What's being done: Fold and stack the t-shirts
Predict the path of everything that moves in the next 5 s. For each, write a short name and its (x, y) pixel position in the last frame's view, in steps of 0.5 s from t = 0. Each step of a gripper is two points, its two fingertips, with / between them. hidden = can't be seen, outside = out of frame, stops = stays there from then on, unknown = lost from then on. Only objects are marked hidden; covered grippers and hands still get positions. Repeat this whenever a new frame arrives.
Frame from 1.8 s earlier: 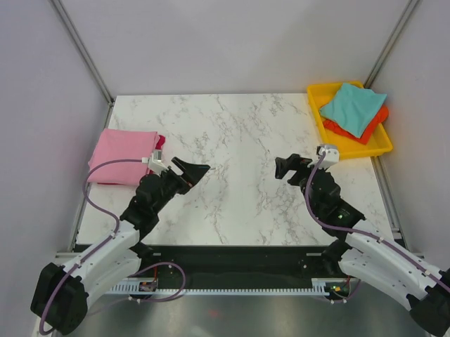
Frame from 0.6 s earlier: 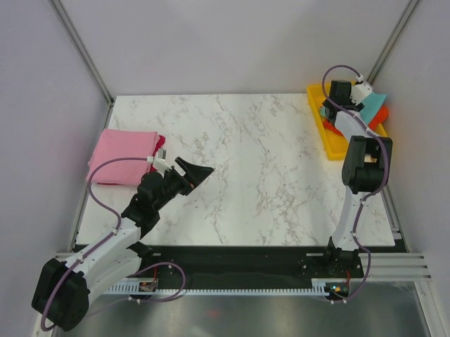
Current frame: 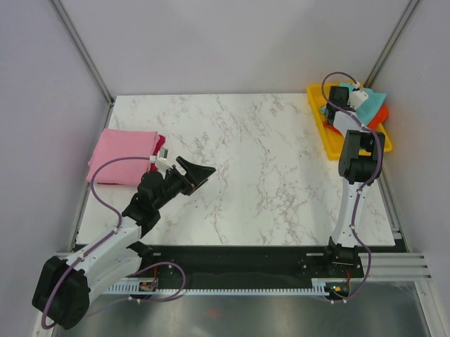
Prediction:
teal t-shirt: (354, 108) (355, 95) (284, 108) (238, 136) (245, 177) (245, 177) (242, 174) (229, 169) (221, 168) (220, 168) (224, 167)
robot's left gripper: (206, 177)/(214, 169) (205, 177)/(213, 168) (202, 175)/(210, 165) (192, 171)/(202, 161) (200, 166)/(212, 158) (203, 173)/(215, 165) (215, 171)/(215, 171) (188, 155)/(188, 155) stops
robot's right gripper: (341, 118)/(341, 119) (356, 79)/(356, 79) (285, 48)/(285, 48) (277, 121)/(295, 132) (278, 156)/(292, 161) (278, 151)/(292, 157) (279, 151)/(292, 156) (277, 155)/(292, 159) (268, 156)/(288, 162) (267, 155)/(283, 162) (281, 153)/(281, 153)

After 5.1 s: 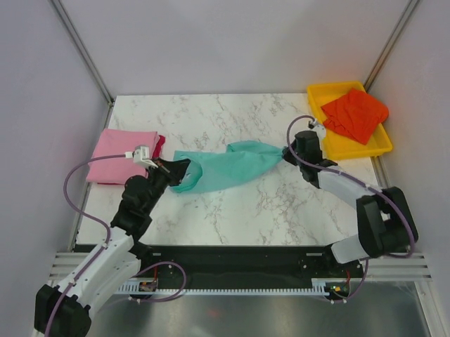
teal t-shirt: (225, 167) (248, 169) (243, 170) (249, 172) (257, 187) (256, 186) (253, 183) (245, 180) (235, 178) stops
robot's left gripper: (188, 159)/(188, 159) (173, 154)/(173, 154) (180, 154)/(180, 154) (153, 163)/(153, 163) (182, 139)/(190, 133) (178, 159)/(194, 147) (195, 197)/(209, 189) (199, 182)/(199, 182) (175, 176)/(187, 165) (177, 198)/(187, 188) (174, 211)/(185, 202)
robot's right gripper: (285, 151)/(285, 151) (325, 125)/(325, 125) (318, 127)/(318, 127) (336, 126)/(336, 126) (291, 106)/(307, 113) (292, 134)/(311, 144) (298, 176)/(313, 182) (298, 176)/(311, 182) (299, 178)/(312, 184) (309, 184)/(319, 191) (314, 196)/(323, 202)

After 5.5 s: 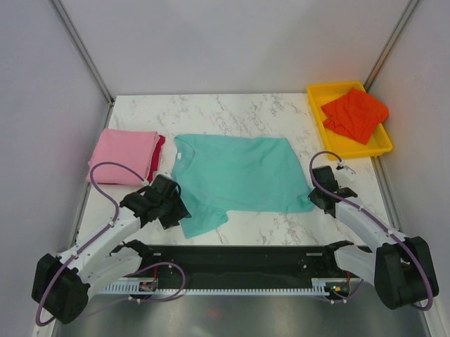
teal t-shirt: (234, 178) (234, 178) (234, 177) (235, 175) (238, 157) (226, 135) (245, 153) (261, 185) (241, 208) (229, 180) (226, 173)
robot's left gripper: (178, 222)/(189, 215) (179, 230)/(193, 223) (185, 234)/(195, 230) (195, 226)/(195, 226) (189, 158)/(189, 158) (159, 94)/(159, 94) (90, 81)/(90, 81) (122, 81)/(122, 81) (179, 129)/(179, 129) (176, 96)/(182, 79) (174, 113)/(184, 95)
robot's right gripper: (317, 198)/(317, 198) (315, 187)/(315, 187) (315, 188)/(315, 188) (317, 186)/(317, 186) (319, 159)/(319, 159) (329, 116)/(329, 116) (410, 90)/(410, 90) (409, 103)/(409, 103) (311, 142)/(311, 142) (284, 101)/(295, 115) (296, 103)/(302, 109)

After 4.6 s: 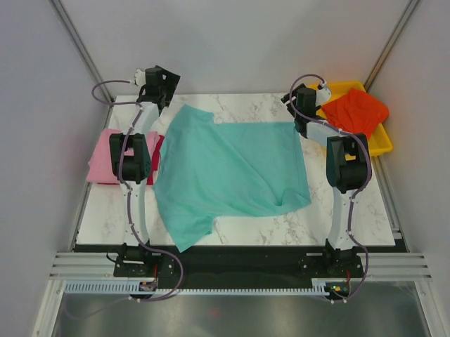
teal t-shirt: (226, 173) (226, 173) (226, 173) (227, 173) (230, 172) (233, 171) (234, 171) (235, 168) stops
robot's left gripper: (173, 95)/(180, 77) (174, 115)/(184, 97) (173, 160)/(184, 142) (172, 170)/(184, 153) (171, 172)/(182, 156) (170, 176)/(180, 160) (169, 177)/(179, 161) (169, 175)/(178, 160) (168, 175)/(177, 160) (169, 175)/(177, 160) (177, 170)/(186, 155)
robot's right gripper: (286, 96)/(297, 108) (297, 105)/(303, 110) (291, 127)/(297, 131) (290, 124)/(297, 128) (293, 125)/(295, 126) (301, 124)/(301, 124) (304, 122)/(304, 122) (311, 115)/(311, 115) (309, 108)/(312, 112) (310, 102)/(318, 110) (311, 124)/(320, 132)

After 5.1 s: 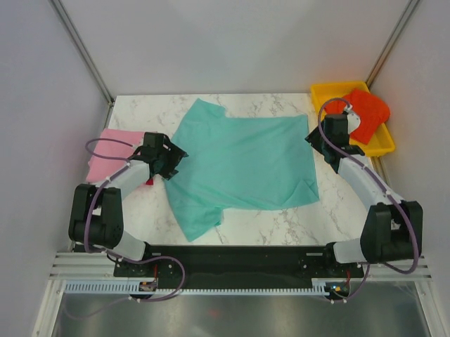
robot's right gripper: (310, 136)/(318, 143) (313, 188)/(318, 192) (311, 192)/(320, 199) (319, 196)/(319, 196) (322, 193)/(329, 202) (312, 193)/(319, 198) (309, 193)/(312, 195) (306, 191)/(316, 198) (309, 198)/(311, 200) (313, 200)/(313, 200) (306, 198)/(314, 205)

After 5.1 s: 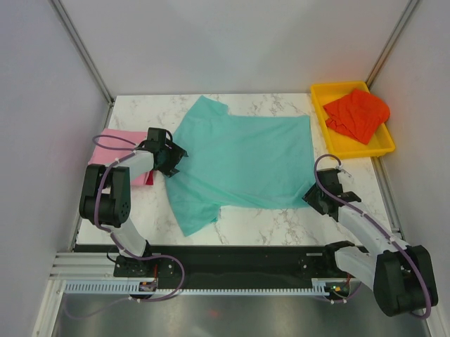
teal t-shirt: (236, 164) (236, 163) (236, 163) (236, 165) (235, 165) (234, 165) (234, 165) (234, 162) (232, 152) stops
robot's left gripper: (177, 170)/(186, 156) (177, 170)/(186, 156) (177, 169)/(186, 155) (177, 169)/(186, 155) (167, 176)/(181, 159) (164, 214)/(181, 197) (168, 226)/(186, 212) (170, 221)/(184, 209) (173, 200)/(184, 188) (170, 192)/(185, 179) (165, 212)/(182, 197)
robot's right gripper: (305, 198)/(313, 205) (311, 200)/(311, 200) (316, 205)/(316, 205) (318, 208)/(323, 213) (312, 202)/(318, 208) (312, 204)/(313, 206) (306, 195)/(314, 201) (303, 185)/(310, 191) (301, 165)/(308, 170) (302, 163)/(312, 171) (308, 178)/(314, 182)

